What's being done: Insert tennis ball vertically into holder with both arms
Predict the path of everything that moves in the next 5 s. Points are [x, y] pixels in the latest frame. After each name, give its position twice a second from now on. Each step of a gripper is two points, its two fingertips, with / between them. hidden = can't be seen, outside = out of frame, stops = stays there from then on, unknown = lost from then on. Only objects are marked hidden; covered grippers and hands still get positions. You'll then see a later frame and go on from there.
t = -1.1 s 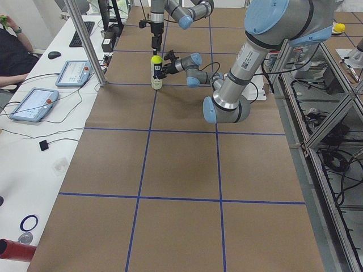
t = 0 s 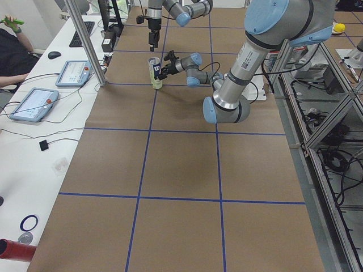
robot's left gripper: [155, 78]/[160, 71] [160, 81]/[165, 75] [171, 82]/[177, 75] [163, 89]/[169, 81] [141, 103]/[150, 94] [134, 139]/[145, 126] [141, 177]/[150, 160] [142, 192]/[149, 173] [142, 193]/[148, 174] [142, 192]/[148, 173] [150, 201]/[155, 181]
robot's right gripper: [152, 52]/[156, 48] [149, 45]/[153, 42] [146, 34]/[151, 32] [147, 24]/[151, 22] [152, 19]/[153, 16] [162, 13]/[161, 9] [174, 10]/[173, 5] [175, 8]/[174, 3] [179, 3]/outside stops

